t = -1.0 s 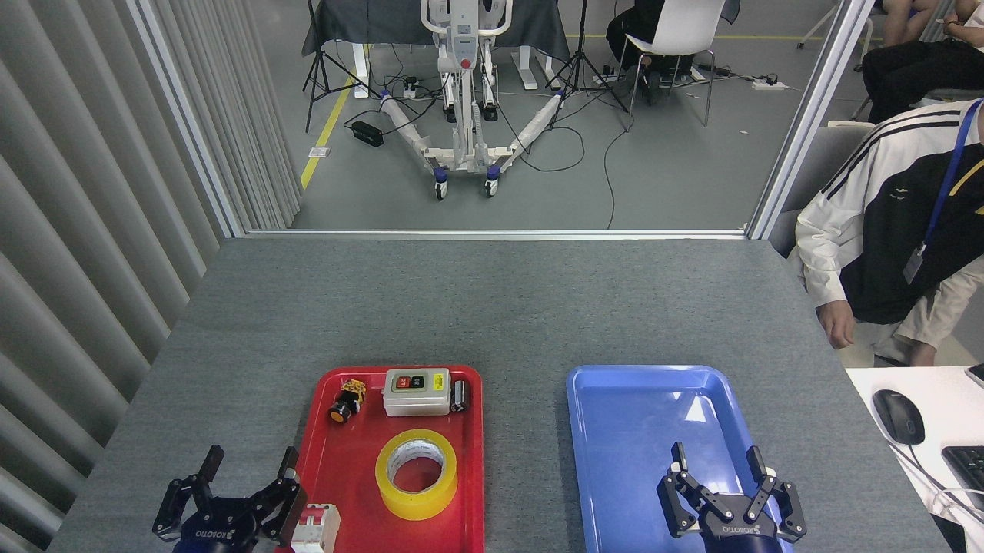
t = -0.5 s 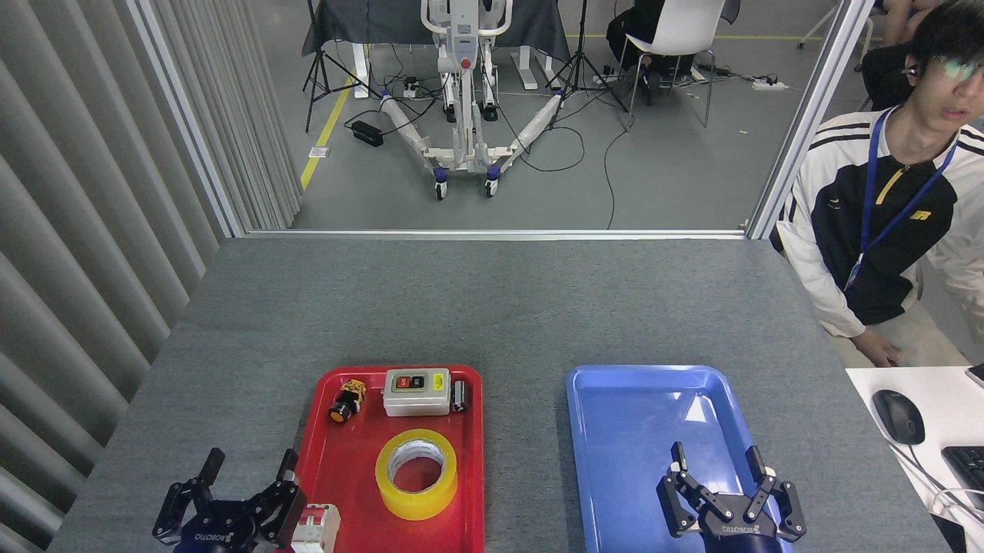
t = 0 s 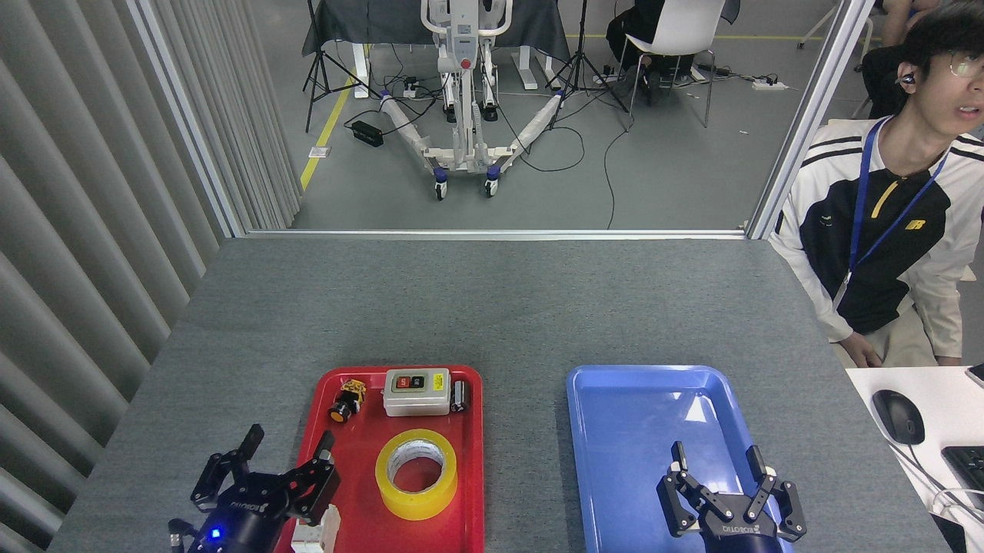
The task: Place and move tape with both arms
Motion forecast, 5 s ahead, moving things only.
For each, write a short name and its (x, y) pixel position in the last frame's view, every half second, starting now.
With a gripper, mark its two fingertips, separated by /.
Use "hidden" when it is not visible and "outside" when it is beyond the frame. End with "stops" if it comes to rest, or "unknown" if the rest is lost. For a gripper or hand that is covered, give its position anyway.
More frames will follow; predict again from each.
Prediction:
yellow tape roll: (417, 473) (417, 473) (417, 473) (417, 473) (445, 460) (510, 408) (544, 434) (572, 466) (593, 488) (610, 498) (664, 462)
robot's left gripper: (261, 425)/(326, 430) (353, 420)/(409, 433) (371, 433)/(423, 444) (381, 459)/(383, 459) (419, 447)/(419, 447) (498, 385)/(498, 385) (532, 408)/(532, 408) (564, 439)/(564, 439) (586, 461)/(586, 461) (546, 408)/(577, 456) (299, 364)/(336, 366)
robot's right gripper: (748, 447)/(678, 444) (749, 446)/(679, 443) (750, 445)/(680, 443) (751, 446)/(681, 443) (750, 447)/(680, 444) (735, 439)/(666, 447) (676, 457)/(630, 516) (626, 477)/(586, 544) (569, 518)/(562, 531) (565, 529)/(565, 529) (634, 450)/(624, 458)

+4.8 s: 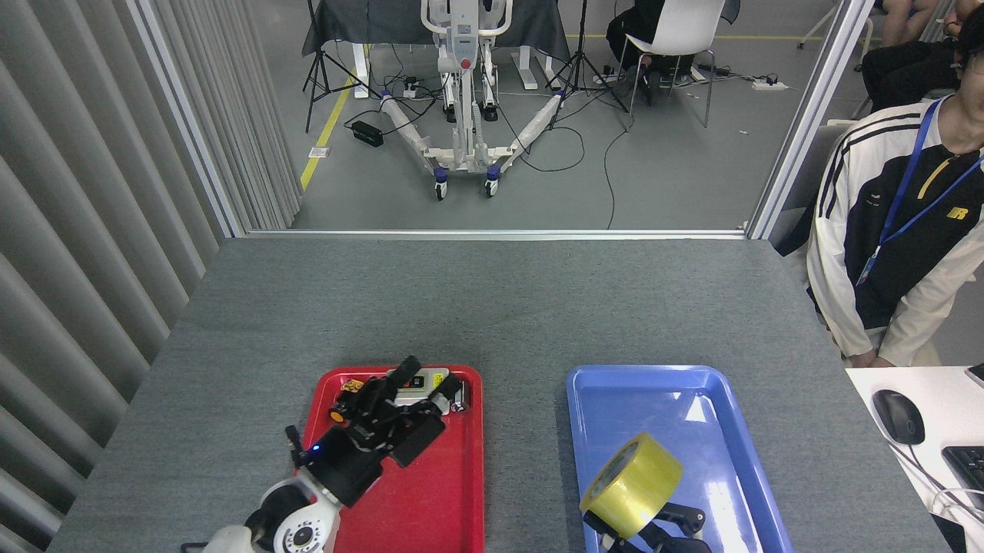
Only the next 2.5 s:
yellow tape roll: (632, 485) (703, 434) (699, 451) (695, 466) stops
robot's left gripper: (429, 360)/(465, 378) (228, 404)/(292, 410) (207, 433)/(279, 437) (209, 435)/(281, 438) (205, 449)/(277, 447) (247, 419)/(315, 418)
robot's right gripper: (588, 504)/(586, 509) (679, 435)/(647, 452) (714, 469)/(656, 495) (718, 445)/(659, 468) (753, 422)/(680, 426) (753, 435)/(682, 434)

